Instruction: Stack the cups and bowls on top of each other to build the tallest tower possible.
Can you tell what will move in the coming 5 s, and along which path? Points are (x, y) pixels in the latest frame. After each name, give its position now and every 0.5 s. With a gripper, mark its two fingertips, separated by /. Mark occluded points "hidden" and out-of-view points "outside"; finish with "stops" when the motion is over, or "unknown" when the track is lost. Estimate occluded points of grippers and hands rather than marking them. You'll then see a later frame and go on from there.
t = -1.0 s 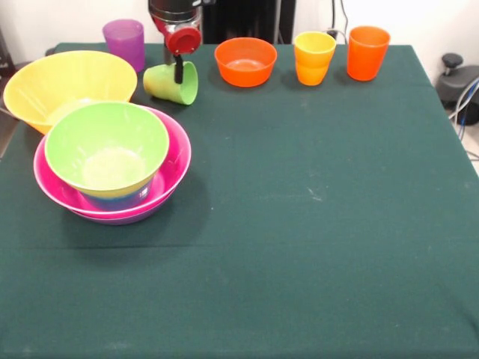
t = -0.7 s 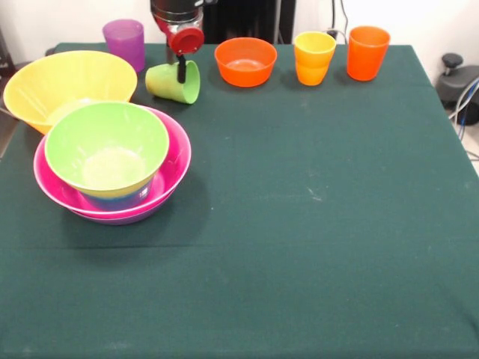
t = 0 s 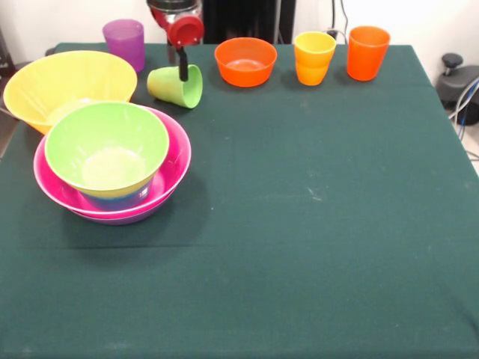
green plastic cup: (177, 85) (177, 85) (177, 85) (177, 85) (177, 85) (177, 85) (174, 87) (162, 97) (156, 100) stops
red gripper with black fingers: (184, 80)/(172, 62) (189, 67)/(175, 50) (224, 70)/(204, 56) (233, 68)/(211, 54) (214, 59)/(193, 42) (187, 55)/(168, 35) (184, 62)/(165, 42) (193, 74)/(173, 55) (200, 75)/(179, 55) (198, 72)/(177, 52) (194, 71)/(175, 50)

